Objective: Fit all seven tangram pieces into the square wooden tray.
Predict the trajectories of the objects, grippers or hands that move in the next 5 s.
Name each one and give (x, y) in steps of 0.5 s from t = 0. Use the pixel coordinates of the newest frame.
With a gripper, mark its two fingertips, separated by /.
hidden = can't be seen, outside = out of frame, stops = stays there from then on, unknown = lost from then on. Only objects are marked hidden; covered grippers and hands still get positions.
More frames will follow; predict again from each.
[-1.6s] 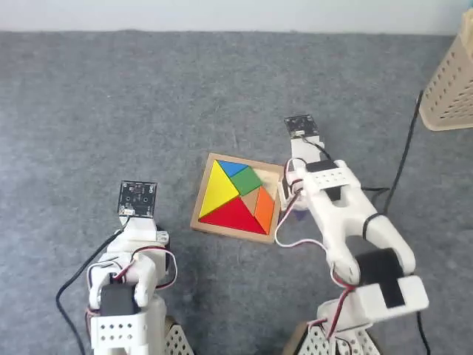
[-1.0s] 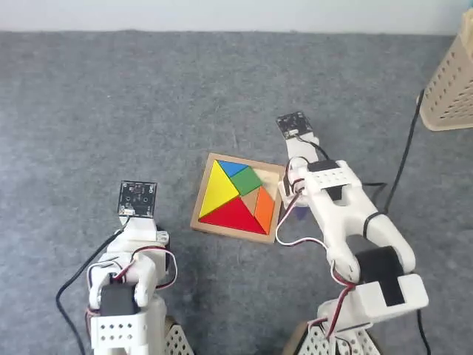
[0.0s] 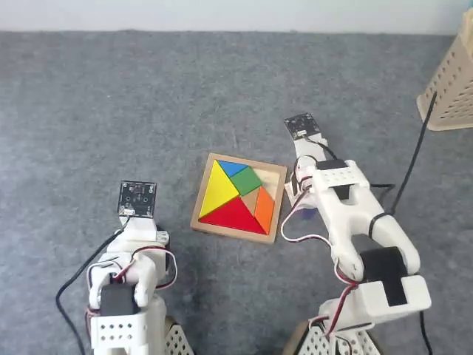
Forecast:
purple triangle tangram piece: (308, 205) (309, 206) (308, 210) (308, 210) (308, 210) (305, 212) (305, 214) (301, 200) (275, 177) (269, 176) (264, 179)
right gripper: (299, 203)/(318, 196) (300, 203)/(320, 197) (301, 199)/(324, 193) (300, 203)/(323, 197) (300, 208)/(322, 202) (297, 212)/(316, 206) (298, 212)/(316, 205) (293, 197)/(311, 192) (268, 177)/(284, 168) (263, 178)/(276, 166) (259, 183)/(270, 170)

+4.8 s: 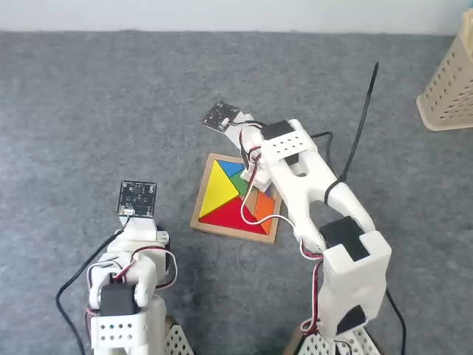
right gripper: (259, 183)/(270, 169) (259, 184)/(271, 171) (265, 180)/(277, 167) (267, 181)/(282, 169) (270, 182)/(288, 170) (281, 199)/(298, 188) (295, 224)/(308, 215) (314, 236)/(324, 232) (320, 238)/(327, 235) stops

